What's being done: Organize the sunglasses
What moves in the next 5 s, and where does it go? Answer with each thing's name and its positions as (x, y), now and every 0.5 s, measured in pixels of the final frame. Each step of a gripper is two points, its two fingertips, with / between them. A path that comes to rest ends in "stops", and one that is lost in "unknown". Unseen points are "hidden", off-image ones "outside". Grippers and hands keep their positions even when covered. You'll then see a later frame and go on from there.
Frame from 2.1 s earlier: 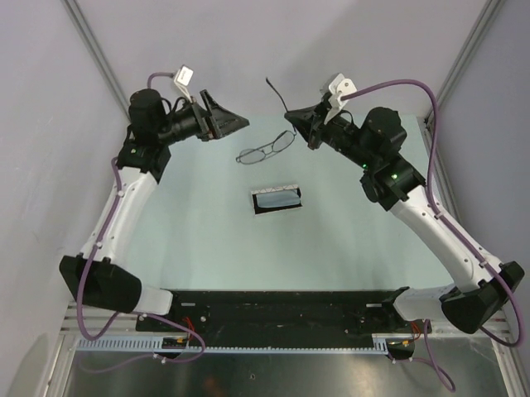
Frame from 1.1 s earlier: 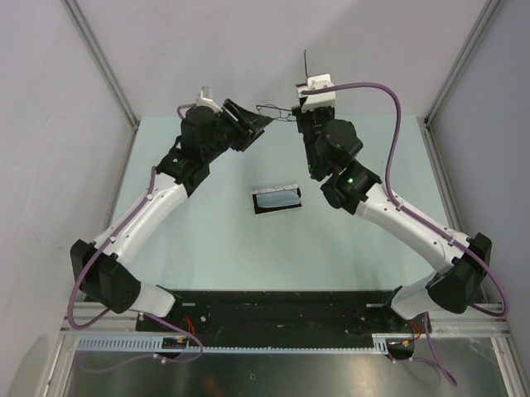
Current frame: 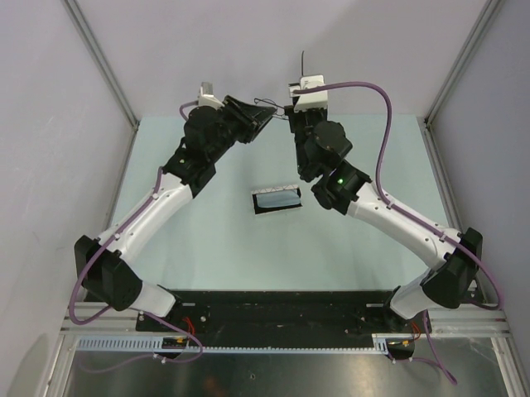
thin black-framed glasses: (278, 108) (278, 109) (278, 107) (278, 104) (275, 105) (271, 107) (268, 109) (277, 123) (280, 130) (274, 131) (253, 133)
robot's left gripper: (272, 115)/(275, 109) (274, 118)/(278, 110) (275, 115)/(277, 113) (274, 107)/(274, 107) (274, 107)/(274, 107) (270, 107)/(270, 107) (258, 107)/(258, 107) (273, 119)/(273, 119) (276, 127)/(276, 127) (267, 123)/(267, 123) (246, 130)/(246, 130)
robot's right gripper: (304, 93)/(304, 93) (302, 95)/(302, 95) (302, 94)/(302, 94) (298, 108)/(298, 108) (296, 108)/(297, 108) (275, 114)/(310, 104) (305, 108)/(327, 96) (281, 136)/(290, 126) (282, 134)/(284, 132) (278, 131)/(292, 123) (253, 139)/(263, 132)

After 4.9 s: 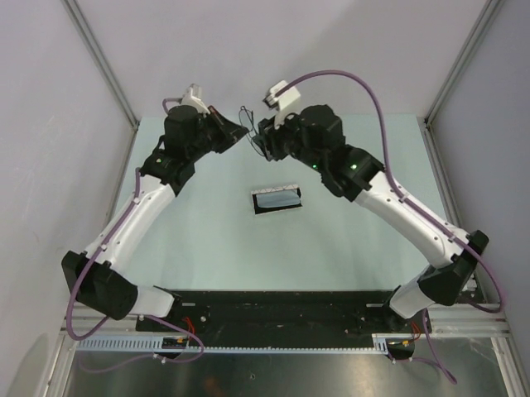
thin black-framed glasses: (253, 132) (251, 135) (224, 141) (210, 149) (218, 157) (223, 162) (223, 164) (221, 165) (220, 167) (213, 168) (211, 169)
white patterned glasses case: (277, 199) (277, 199) (277, 199) (277, 199) (277, 199) (277, 199) (271, 199) (261, 203) (251, 207) stops
light blue cloth: (277, 199) (277, 199) (277, 199) (277, 199) (277, 199) (277, 199) (273, 199) (262, 203) (252, 206) stops
robot's left gripper: (247, 129)/(247, 129) (245, 132)/(245, 132) (224, 139)/(224, 139) (202, 148)/(202, 148) (210, 154)/(210, 154) (216, 159)/(216, 159) (216, 160)/(216, 160) (214, 160)/(214, 160) (213, 162)/(213, 162) (207, 165)/(207, 165) (204, 165)/(204, 165)
robot's right gripper: (255, 137)/(265, 129) (249, 146)/(257, 139) (289, 133)/(311, 119) (274, 180)/(285, 168) (297, 165)/(304, 165) (306, 184)/(308, 184) (295, 185)/(298, 185) (267, 184)/(271, 182) (290, 160)/(304, 164) (246, 194)/(260, 203) (252, 211)/(264, 220)

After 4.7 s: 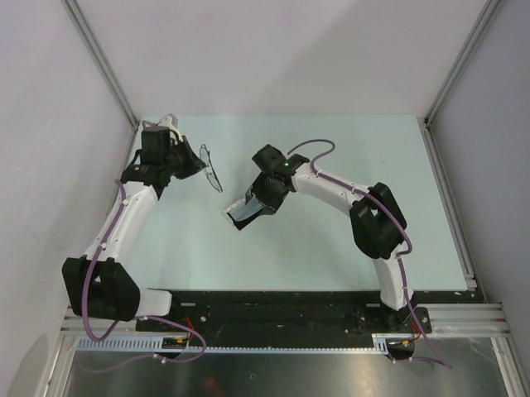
thin black-framed glasses: (210, 169) (211, 170) (216, 177) (223, 184) (234, 194) (243, 200) (249, 203) (247, 207) stops
robot's left gripper: (204, 164)/(204, 164) (204, 166)/(204, 166) (205, 168)/(205, 168) (212, 178)/(212, 178) (230, 193)/(230, 193) (242, 192)/(242, 192) (246, 194)/(246, 194) (246, 199)/(246, 199) stops
robot's right gripper: (248, 204)/(261, 213) (254, 215)/(263, 222) (262, 216)/(263, 217) (264, 207)/(264, 207) (262, 205)/(276, 205) (275, 185)/(291, 186) (307, 189)/(320, 191) (315, 194)/(328, 196) stops

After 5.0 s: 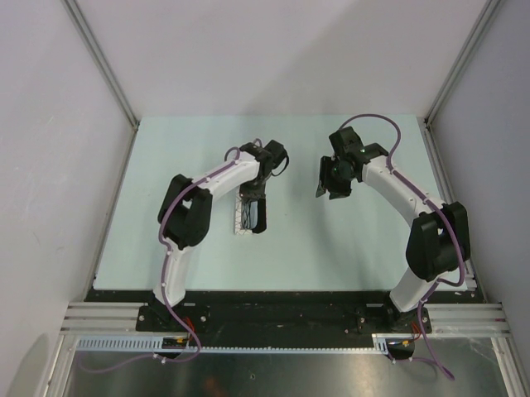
robot's left gripper: (246, 201)/(246, 201) (245, 203)/(248, 203) (243, 197)/(257, 198) (218, 202)/(232, 198) (224, 203)/(235, 199) (228, 205)/(238, 201) (232, 208)/(239, 205) stops
robot's right gripper: (318, 195)/(330, 197) (317, 194)/(331, 197) (308, 186)/(323, 189) (261, 194)/(271, 195) (250, 202)/(256, 203) (252, 207)/(258, 208) (254, 209)/(257, 210) (253, 208)/(253, 208) stops

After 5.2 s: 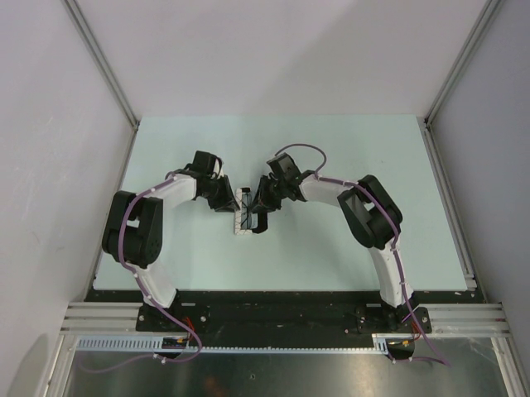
robot's left gripper: (235, 210)/(239, 209) (234, 211)/(239, 208) (228, 210)/(236, 207) (223, 211)/(229, 207) (230, 211)/(235, 208) (232, 211)/(237, 207) (235, 211)/(240, 207) (235, 211)/(240, 207) (225, 209)/(231, 205) (217, 204)/(225, 200) (203, 193)/(226, 182)
robot's right gripper: (250, 211)/(253, 212) (245, 204)/(254, 207) (273, 178)/(279, 180) (276, 204)/(280, 206) (267, 209)/(271, 211) (259, 208)/(263, 210) (250, 207)/(254, 209) (246, 207)/(251, 208) (246, 209)/(250, 208) (246, 205)/(254, 203) (271, 170)/(298, 169)

